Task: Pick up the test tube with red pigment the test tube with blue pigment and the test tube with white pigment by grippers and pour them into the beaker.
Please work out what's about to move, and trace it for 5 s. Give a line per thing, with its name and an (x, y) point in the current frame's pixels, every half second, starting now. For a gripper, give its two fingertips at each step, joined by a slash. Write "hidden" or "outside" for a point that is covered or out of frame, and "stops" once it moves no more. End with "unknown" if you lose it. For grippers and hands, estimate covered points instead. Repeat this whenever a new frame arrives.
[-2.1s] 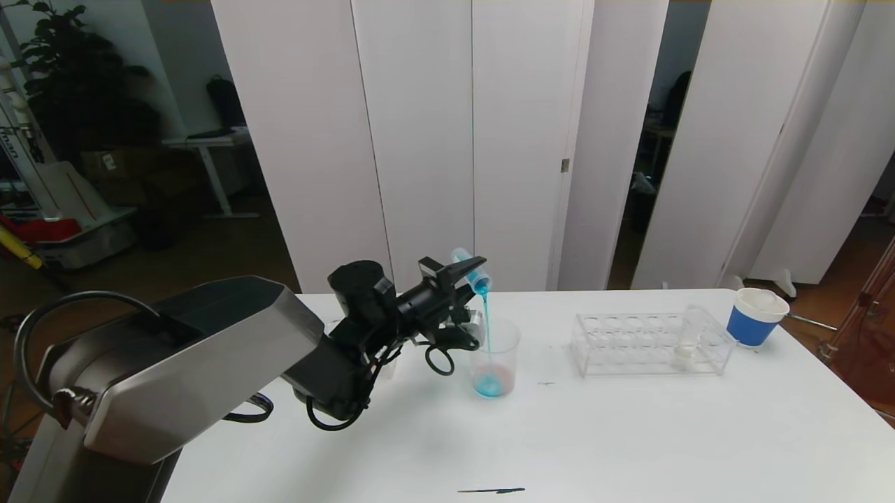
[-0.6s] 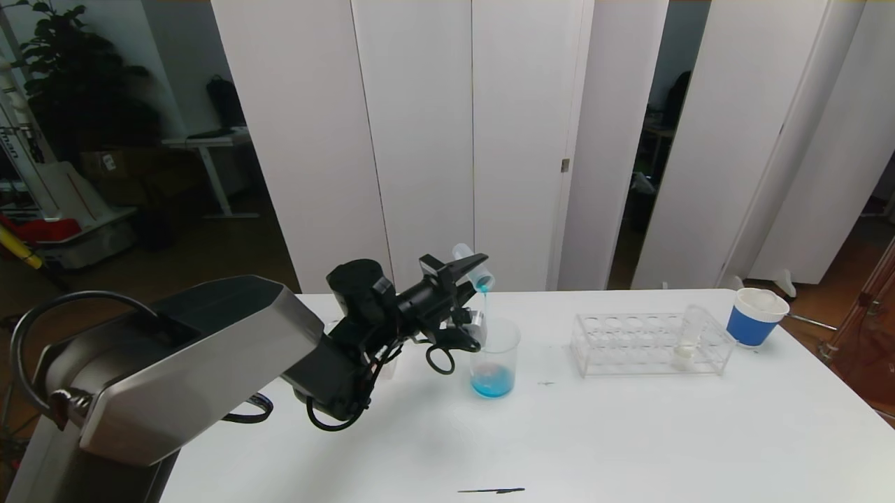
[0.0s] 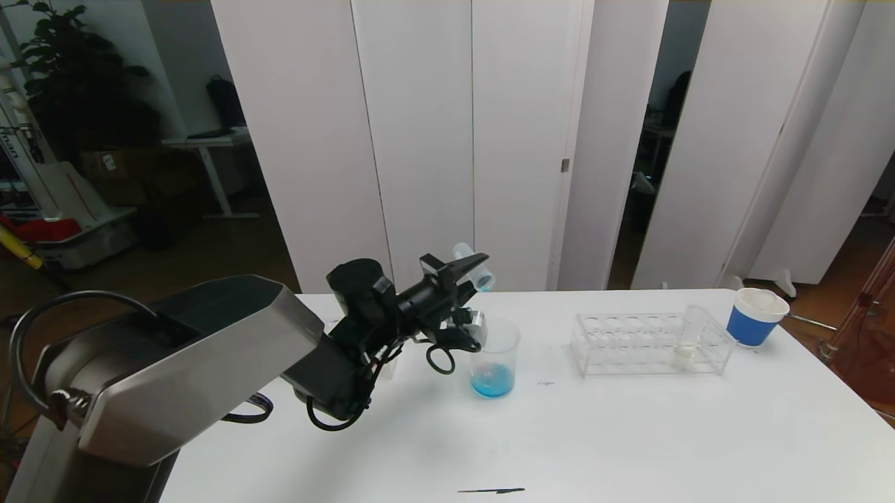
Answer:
test tube with blue pigment: (473, 267) (454, 257) (436, 247) (424, 240) hidden hidden hidden hidden hidden hidden hidden
robot's left gripper: (485, 256)/(488, 272) (482, 247)/(486, 263) (445, 230)/(454, 248) (417, 211)/(435, 222) (377, 217)/(399, 218) (342, 228)/(365, 228) (231, 186)/(256, 184) (177, 201)/(202, 198) (175, 250)/(199, 246) (186, 281)/(207, 276) (199, 294)/(219, 289)

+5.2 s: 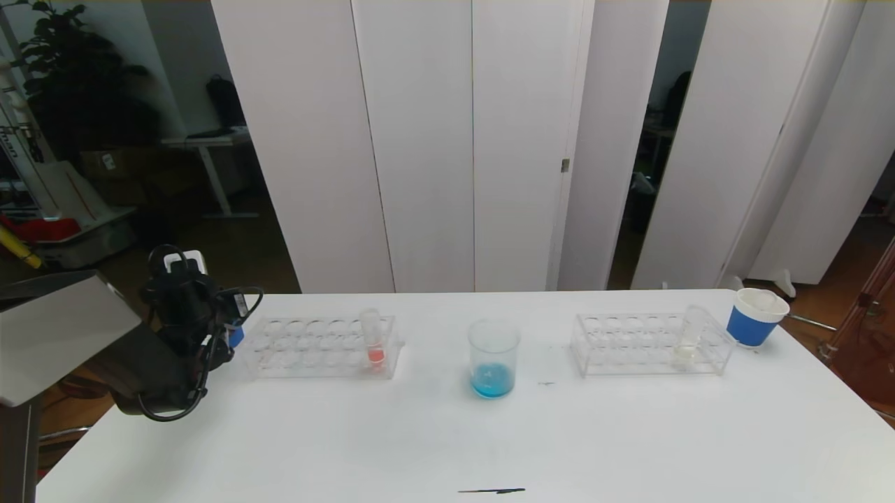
robot's left gripper: (200, 295)/(220, 290) (189, 295)/(230, 286) (173, 294)/(239, 279) (157, 279)/(229, 266) (87, 265)/(183, 253) outside/(66, 293) outside outside outside outside outside

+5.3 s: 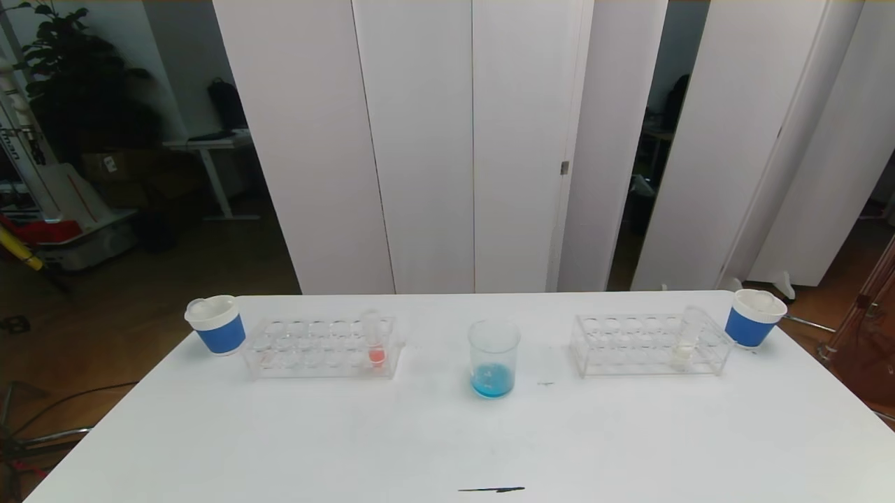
robot's left gripper: outside outside outside outside (74, 258)/(181, 260) (233, 310)/(311, 322) (295, 343)/(361, 350) (319, 343)/(381, 346) (331, 338)/(390, 336) (332, 326)/(390, 320) (336, 327)/(392, 321)

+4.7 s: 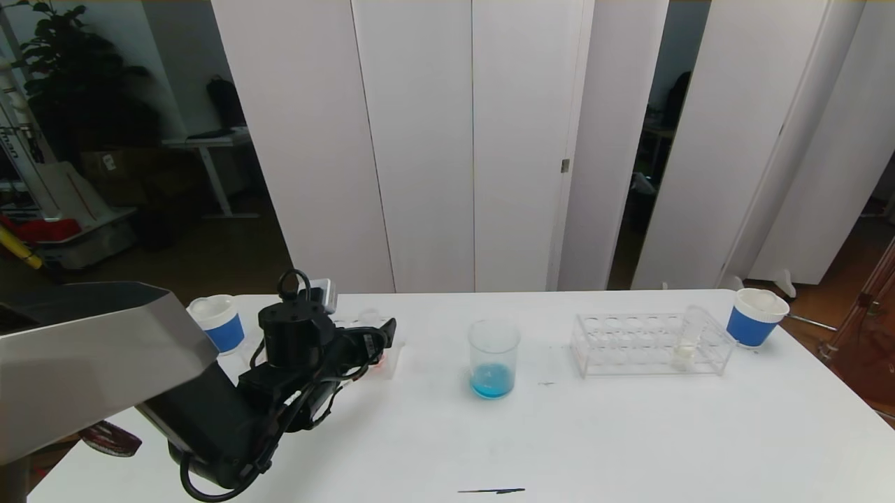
test tube with red pigment: (373, 340) (373, 340) (371, 340) (369, 340) (366, 336) (360, 321) (365, 292) (400, 271) (445, 262) (464, 263) (461, 269)
robot's left gripper: (334, 327)/(390, 320) (337, 326)/(393, 320) (351, 321)/(380, 317) (356, 319)/(374, 317) (356, 316)/(374, 314) (352, 299)/(371, 298) (351, 270)/(372, 271) (407, 249)/(427, 254) (454, 234)/(473, 242) (473, 234)/(488, 249) (471, 247)/(482, 265)

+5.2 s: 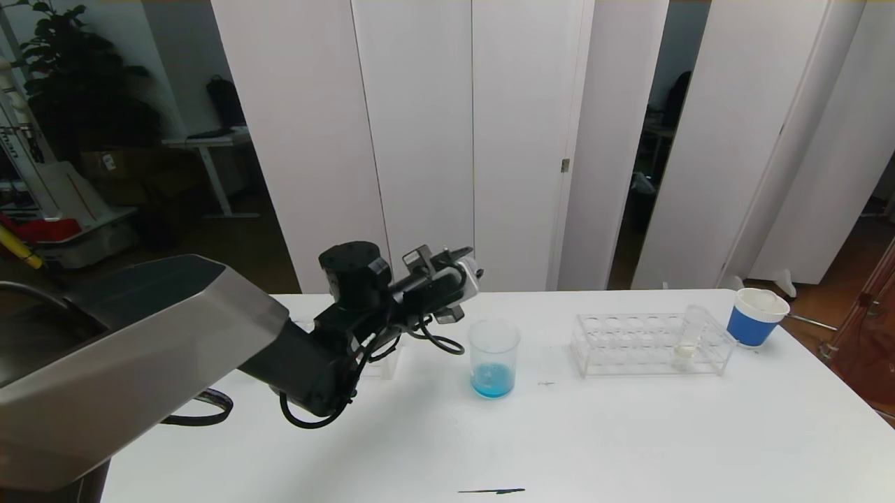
robot's left gripper: (469, 251)/(479, 268) (469, 252)/(475, 270) (473, 261)/(477, 278) (483, 258)/(487, 275) (494, 258)/(497, 275) (497, 262)/(500, 278) (490, 263)/(493, 279) (490, 263)/(492, 279) (491, 261)/(493, 277) (490, 256)/(493, 272) (491, 254)/(494, 270)

